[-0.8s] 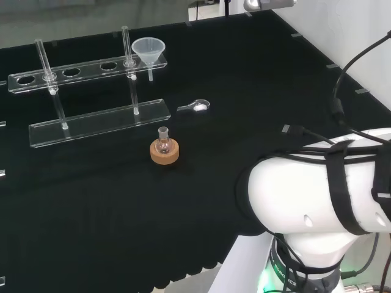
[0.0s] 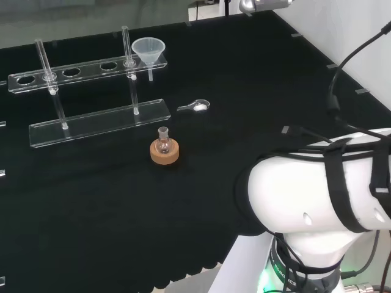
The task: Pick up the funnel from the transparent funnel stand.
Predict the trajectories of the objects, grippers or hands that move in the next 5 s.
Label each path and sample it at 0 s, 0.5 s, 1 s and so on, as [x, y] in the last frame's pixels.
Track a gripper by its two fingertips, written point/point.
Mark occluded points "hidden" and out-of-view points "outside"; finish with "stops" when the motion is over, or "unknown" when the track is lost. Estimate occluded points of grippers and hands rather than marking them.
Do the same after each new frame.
robot gripper: outside outside outside outside outside [143, 42]/[142, 32] [139, 53]/[139, 40] [138, 59]/[138, 43] [136, 63]/[136, 46] [139, 64]/[139, 48] [142, 64]/[141, 48]

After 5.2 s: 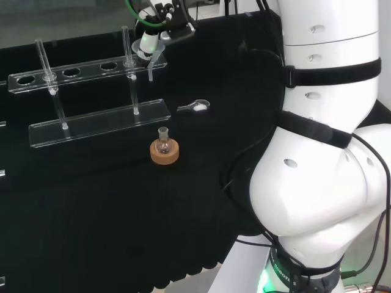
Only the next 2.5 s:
translucent plastic funnel: [148, 53] [148, 53] [148, 53] [148, 50] [147, 33] [148, 19]
robot gripper: [143, 64]/[142, 49] [144, 63]/[143, 49] [145, 62]/[145, 54] [145, 60]/[145, 52] [144, 46]/[144, 37] [145, 32]/[144, 23]

